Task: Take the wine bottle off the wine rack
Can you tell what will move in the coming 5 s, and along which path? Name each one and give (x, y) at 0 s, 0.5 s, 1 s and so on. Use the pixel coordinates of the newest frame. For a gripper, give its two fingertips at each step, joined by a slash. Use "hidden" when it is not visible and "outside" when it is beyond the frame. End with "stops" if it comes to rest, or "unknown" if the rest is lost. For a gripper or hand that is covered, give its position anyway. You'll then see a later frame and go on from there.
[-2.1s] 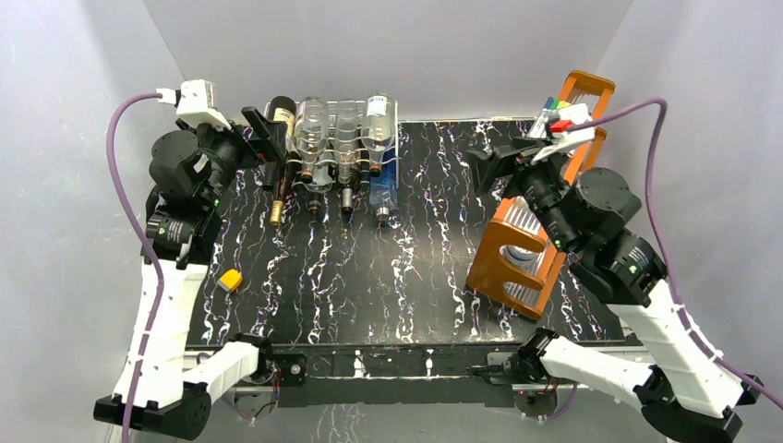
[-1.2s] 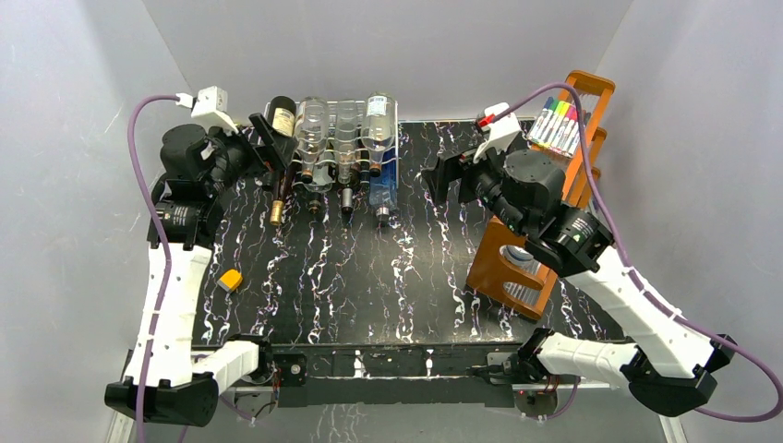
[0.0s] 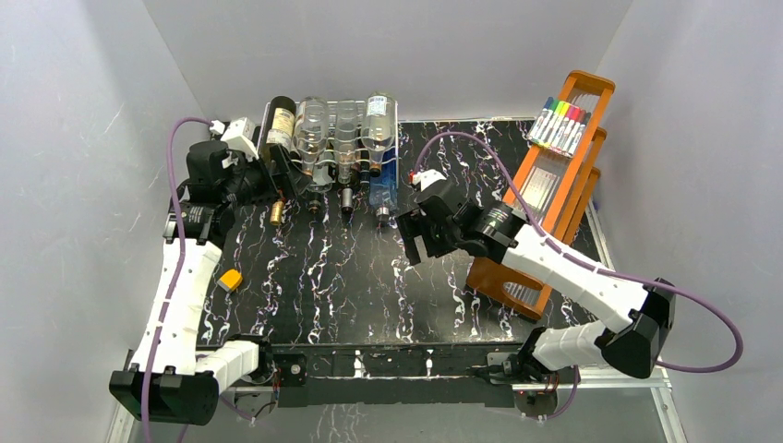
robot's left gripper: (277, 185)/(310, 178) (282, 186)/(313, 178) (283, 186)/(314, 178) (283, 185)/(314, 177) (282, 188)/(313, 180) (283, 190)/(314, 183) (287, 201)/(317, 194) stops
robot's right gripper: (407, 253)/(441, 239) (420, 267)/(453, 252) (424, 247)/(458, 231) (417, 234)/(449, 221) (392, 196)/(426, 187) (368, 172)/(400, 171) (366, 161)/(388, 163) (365, 154)/(384, 159) (365, 156)/(384, 162) stops

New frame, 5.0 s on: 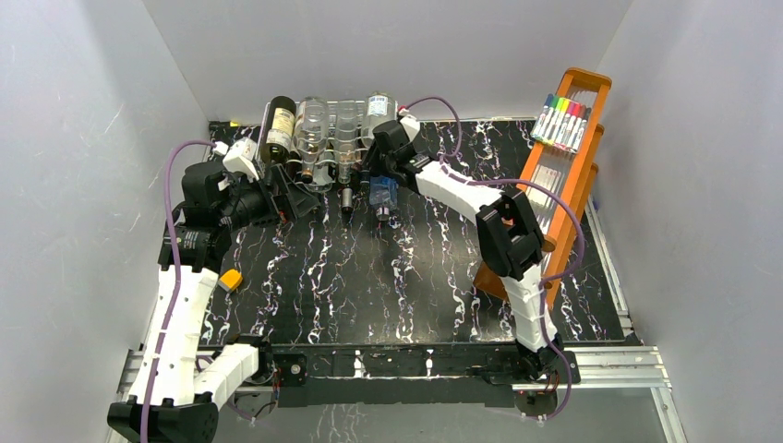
clear bottle with white label: (378, 127) (377, 129) (378, 131) (379, 133) (374, 133) (379, 136) (380, 135) (381, 130) (385, 133) (382, 168) (383, 212)
robot's left gripper: (288, 206)/(317, 199) (288, 206)/(317, 199) (288, 206)/(317, 199) (288, 206)/(317, 198) (289, 206)/(317, 198) (290, 204)/(318, 196) (293, 203)/(320, 194) (296, 202)/(323, 194) (301, 196)/(327, 190) (325, 191)/(349, 194) (359, 215)/(378, 238)
robot's right gripper: (366, 158)/(378, 164) (367, 160)/(378, 166) (367, 160)/(377, 166) (368, 162)/(377, 168) (367, 156)/(377, 163) (374, 157)/(383, 165) (374, 152)/(382, 161) (378, 142)/(386, 152) (388, 151)/(396, 162) (392, 189)/(401, 200) (407, 236)/(420, 243)

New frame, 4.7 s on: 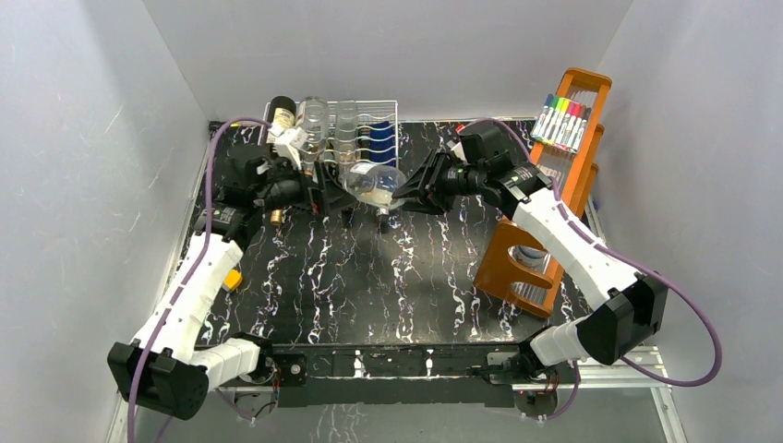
clear bottle with white label: (379, 186) (386, 228) (400, 246) (404, 257) (396, 265) (389, 270) (386, 272) (385, 272) (403, 254) (437, 220) (445, 191)
robot's left gripper: (332, 193)/(356, 198) (364, 217)/(382, 243) (415, 234)/(420, 271) (420, 234)/(429, 271) (409, 238)/(421, 269) (394, 242)/(409, 272) (389, 243)/(405, 271) (384, 241)/(403, 270) (363, 231)/(388, 261) (332, 199)/(366, 217) (298, 163)/(333, 163)
robot's right gripper: (394, 194)/(403, 205) (407, 239)/(420, 245) (420, 252)/(434, 252) (417, 254)/(430, 251) (405, 257)/(420, 253) (385, 250)/(410, 240) (375, 250)/(396, 237) (373, 243)/(385, 234) (400, 222)/(413, 216) (436, 171)/(450, 169) (447, 149)/(461, 149)

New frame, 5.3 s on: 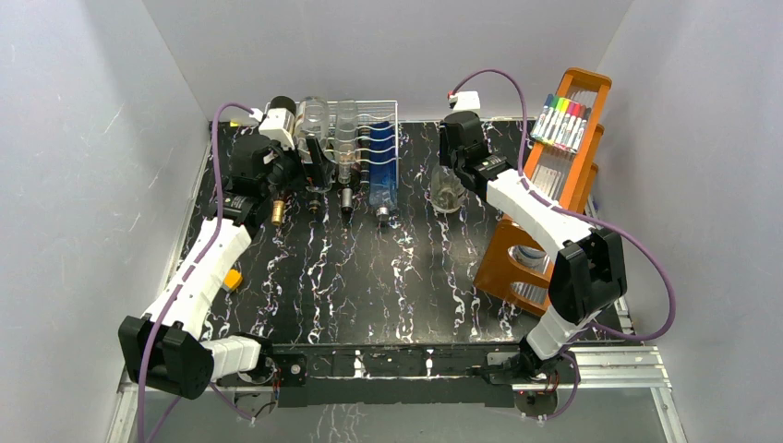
slim clear glass bottle: (346, 136) (346, 136) (346, 136) (346, 136) (346, 136) (346, 136) (346, 136) (346, 136) (345, 139) (345, 147) (348, 157)
robot's left gripper: (298, 164)/(333, 164) (294, 178)/(329, 179) (288, 179)/(324, 181) (271, 175)/(309, 174) (260, 178)/(300, 176) stops
robot's right gripper: (446, 149)/(460, 149) (433, 139)/(468, 136) (419, 149)/(457, 146) (351, 192)/(385, 184) (337, 179)/(365, 175) (333, 166)/(359, 169) (335, 163)/(356, 168) (333, 166)/(346, 169) (337, 170)/(349, 175) (342, 181)/(354, 185) (349, 186)/(360, 190)

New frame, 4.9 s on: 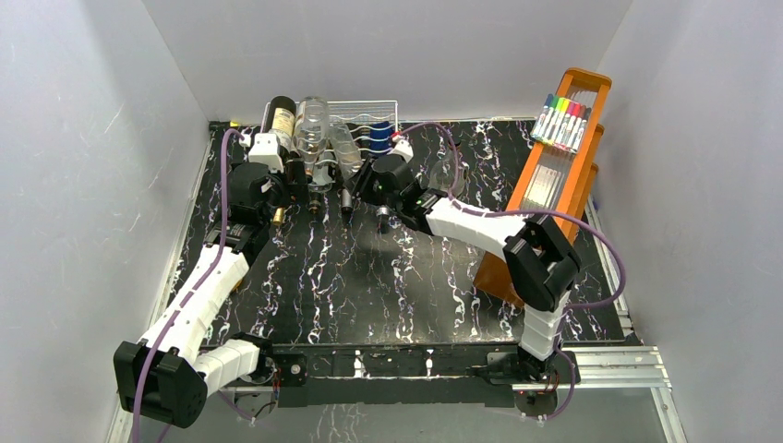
slim clear glass bottle: (347, 154) (349, 165) (351, 203) (351, 219) (355, 228) (359, 237) (363, 237) (366, 234) (382, 228) (421, 214) (451, 199)
robot's left gripper: (263, 179)/(303, 178) (266, 179)/(305, 179) (271, 179)/(309, 180) (313, 183)/(344, 196) (350, 218)/(365, 251) (378, 214)/(386, 248) (382, 220)/(388, 241) (383, 213)/(391, 232) (383, 211)/(392, 229) (378, 191)/(396, 222) (317, 160)/(353, 176)
robot's right gripper: (346, 183)/(357, 187) (351, 189)/(362, 193) (364, 210)/(375, 213) (369, 227)/(379, 225) (385, 229)/(394, 225) (393, 240)/(401, 235) (387, 237)/(404, 230) (385, 196)/(409, 194) (378, 202)/(391, 200) (407, 195)/(420, 192) (441, 166)/(455, 164)

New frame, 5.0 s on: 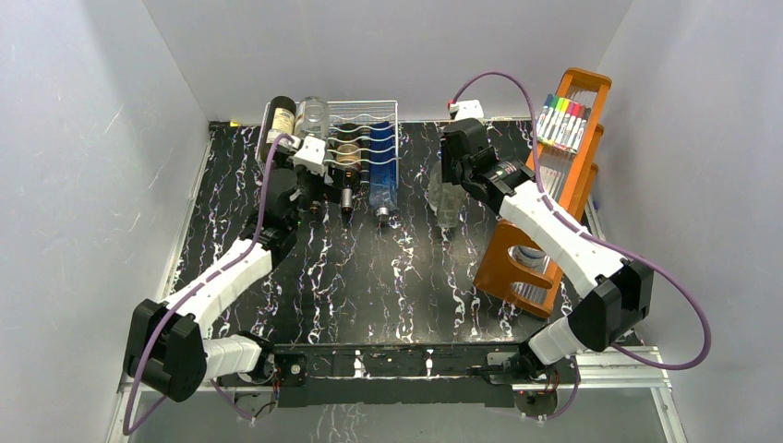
blue glass bottle: (383, 171) (383, 171) (383, 171) (383, 171) (383, 171) (383, 171) (383, 171) (383, 171) (383, 173) (383, 192) (384, 218)
robot's left gripper: (303, 159)/(341, 171) (297, 160)/(335, 169) (298, 160)/(335, 170) (298, 160)/(335, 170) (284, 159)/(322, 166) (275, 159)/(314, 163) (270, 159)/(309, 162) (270, 159)/(309, 162) (272, 160)/(310, 163) (289, 160)/(325, 167) (341, 171)/(364, 196)
robot's right gripper: (447, 167)/(461, 166) (449, 172)/(463, 171) (440, 175)/(474, 171) (424, 160)/(462, 154) (367, 211)/(400, 196) (362, 210)/(392, 196) (368, 196)/(398, 185) (372, 201)/(399, 191) (375, 203)/(397, 196) (384, 227)/(408, 218) (402, 243)/(426, 235)

